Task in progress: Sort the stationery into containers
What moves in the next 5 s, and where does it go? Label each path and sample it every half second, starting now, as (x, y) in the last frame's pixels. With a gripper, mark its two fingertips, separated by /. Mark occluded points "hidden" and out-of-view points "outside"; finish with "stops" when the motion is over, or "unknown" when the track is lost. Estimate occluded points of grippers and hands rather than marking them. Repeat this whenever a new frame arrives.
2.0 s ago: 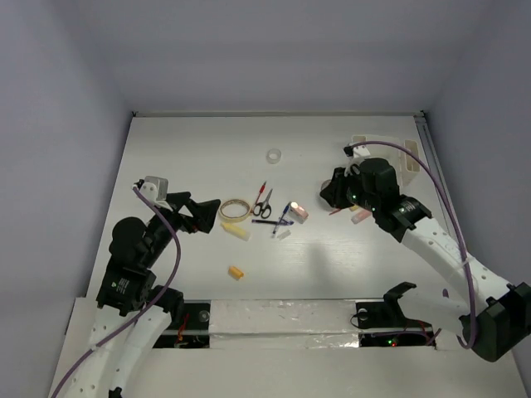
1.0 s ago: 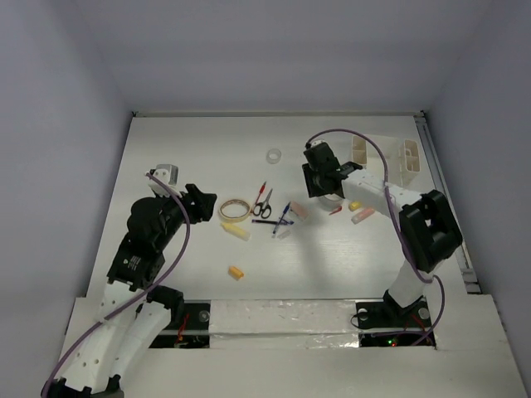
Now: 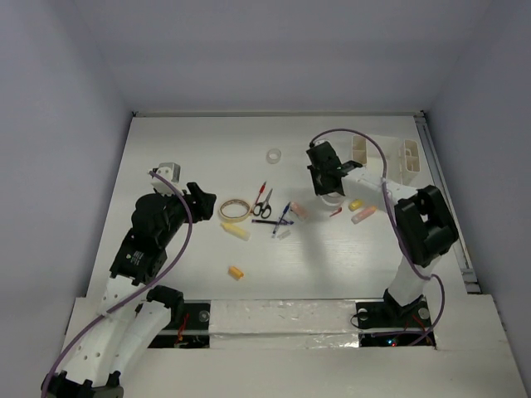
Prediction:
large clear tape roll: (333, 193) hidden hidden (382, 175) stops
small clear tape roll: (274, 156) (274, 156) (274, 156) (274, 156) (274, 156) (274, 156) (276, 155) (290, 154) hidden hidden (376, 159)
robot's right gripper: (323, 188)/(323, 188) (362, 121)/(362, 121) (378, 141)/(378, 141) (367, 148)/(379, 151) (282, 157)/(292, 155) (278, 153)/(288, 152) (281, 155)/(281, 155) (311, 127)/(311, 127) (388, 154)/(388, 154) (382, 149)/(394, 153) (265, 168)/(274, 165)

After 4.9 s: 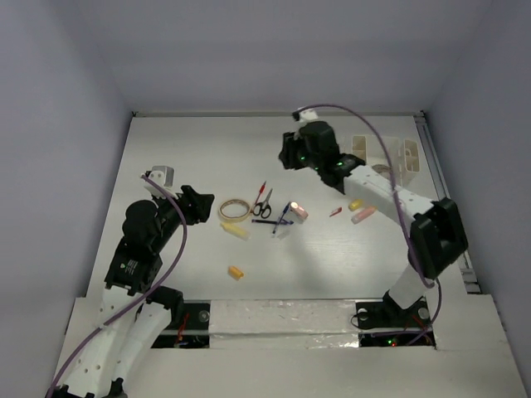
beige masking tape ring: (235, 210) (235, 210) (229, 207) (240, 172) (346, 142) (377, 150) (374, 156) stops
robot's left gripper: (195, 194)/(212, 195) (193, 194)/(210, 194) (193, 194)/(210, 194) (193, 194)/(210, 194) (193, 194)/(210, 194) (196, 194)/(213, 195) (207, 200)/(222, 199) (226, 198)/(242, 197) (234, 200)/(244, 200) (246, 194)/(252, 194) (247, 197)/(252, 198)
robot's right gripper: (282, 154)/(291, 152) (239, 194)/(246, 189) (239, 203)/(240, 203) (240, 180)/(240, 180) (385, 136)/(385, 136) (393, 148)/(402, 153) (353, 148)/(361, 151) (319, 198)/(322, 197) (314, 204)/(316, 204) stops

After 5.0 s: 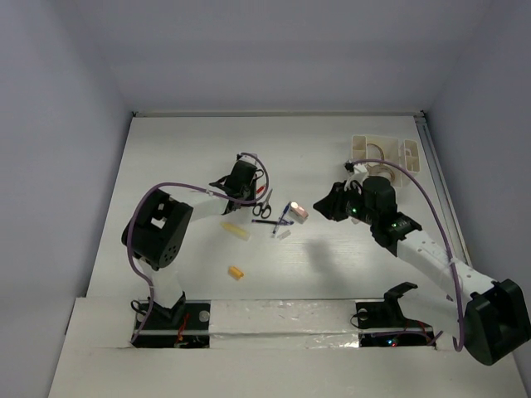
red pen: (251, 197) (247, 192) (242, 176) (258, 194) (262, 204) (264, 204) (266, 205) (283, 205) (300, 203) stops
red pen cap: hidden hidden hidden hidden hidden (335, 208) (335, 200) (325, 183) (310, 173) stops
robot's left gripper: (247, 197)/(252, 198) (249, 195)/(251, 196) (242, 181)/(243, 181) (258, 206)/(260, 206) (257, 211)/(258, 211) (258, 210)/(259, 211) (258, 210)/(260, 211) (277, 214)/(278, 215) (296, 208)/(297, 209) stops
robot's right gripper: (312, 205)/(315, 205) (312, 205)/(321, 204) (326, 207)/(338, 208) (327, 209)/(340, 212) (328, 207)/(341, 211) (332, 204)/(338, 206) (335, 205)/(337, 206) (327, 164)/(329, 164) (309, 163)/(311, 164) (309, 168)/(311, 168) (312, 165)/(314, 165)

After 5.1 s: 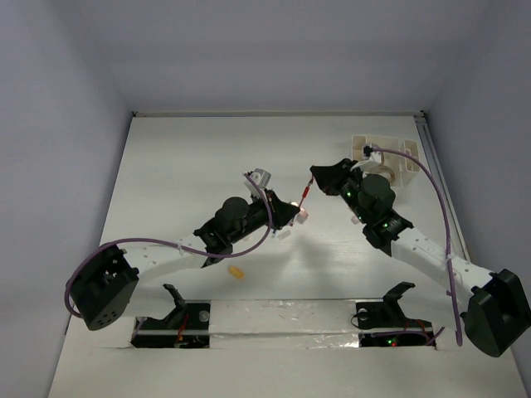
red pen: (301, 202) (301, 201) (304, 201) (304, 207) (305, 212) (305, 232) (303, 238) (299, 226) (298, 225) (299, 228) (294, 228)
red pen cap: (313, 176) (310, 177) (307, 177) (307, 183) (308, 188) (305, 208) (301, 213) (297, 201) (297, 200) (302, 204) (300, 204)
robot's left gripper: (297, 206)/(299, 207) (298, 205)/(299, 205) (302, 203)/(303, 203) (303, 205)/(305, 206) (303, 210)/(304, 210) (292, 159)/(293, 159) (278, 211)/(283, 213) (292, 231)/(301, 235) (305, 228)/(306, 228) (304, 232)/(305, 233) (299, 230)/(300, 231)
robot's right gripper: (312, 166)/(314, 166) (311, 168)/(312, 168) (306, 170)/(307, 171) (307, 175)/(309, 175) (307, 182)/(309, 182) (299, 225)/(301, 224) (298, 201)/(300, 201) (295, 194)/(297, 194) (295, 191)/(297, 191) (301, 201)/(303, 201) (300, 202)/(301, 201)

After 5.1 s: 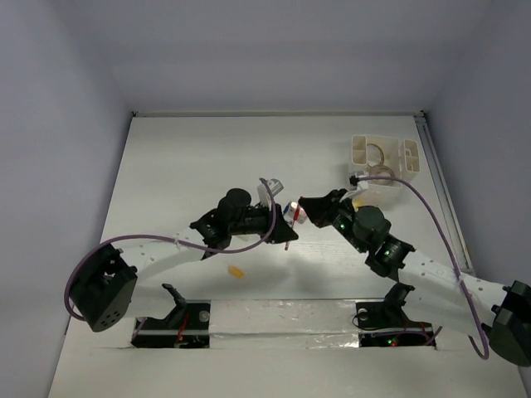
red pen: (293, 227) (287, 218) (282, 208) (283, 205) (293, 199) (309, 181) (353, 140) (366, 121) (362, 132) (361, 144) (361, 143)
red pen cap: (299, 204) (291, 194) (283, 184) (283, 181) (295, 176) (307, 164) hidden hidden hidden (364, 130) (364, 129)
robot's left gripper: (296, 231)/(298, 232) (294, 175)/(295, 176) (281, 202)/(282, 202) (290, 213)/(291, 214) (294, 216)/(295, 217) (281, 210)/(295, 223) (268, 209)/(287, 223) (264, 206)/(285, 222) (259, 203)/(281, 218) (249, 199)/(273, 211) (237, 198)/(264, 206)
robot's right gripper: (298, 203)/(299, 203) (291, 240)/(291, 240) (294, 207)/(307, 200) (274, 200)/(287, 188) (278, 190)/(280, 189) (308, 160)/(310, 160) (364, 118)/(367, 119) (373, 102)/(376, 102) (362, 111)/(373, 112) (352, 109)/(366, 111) (287, 207)/(295, 206)

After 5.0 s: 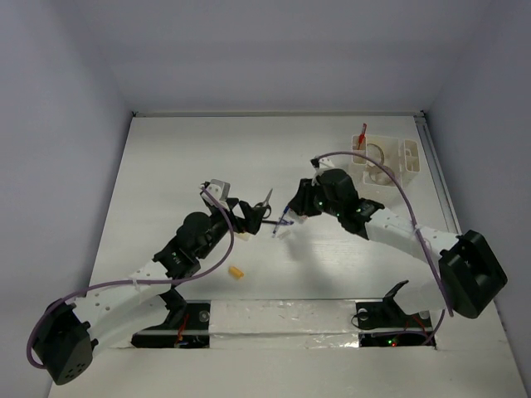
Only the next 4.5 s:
blue pen: (281, 218) (281, 218) (281, 218) (281, 217) (280, 214) (280, 192) (278, 189) (274, 192) (279, 192) (280, 199)
robot's left gripper: (238, 198)/(265, 206) (235, 199)/(262, 206) (235, 199)/(262, 206) (236, 199)/(263, 207) (236, 199)/(263, 207) (254, 206)/(275, 214) (273, 215)/(281, 218) (279, 212)/(282, 213) (280, 213)/(281, 213) (279, 223)/(280, 224)
robot's right gripper: (288, 203)/(295, 202) (280, 220)/(289, 220) (277, 216)/(285, 215) (280, 220)/(284, 220) (281, 219)/(283, 219) (280, 201)/(281, 201) (277, 197)/(278, 197) (273, 201)/(274, 201) (272, 201)/(278, 201) (274, 193)/(276, 192)

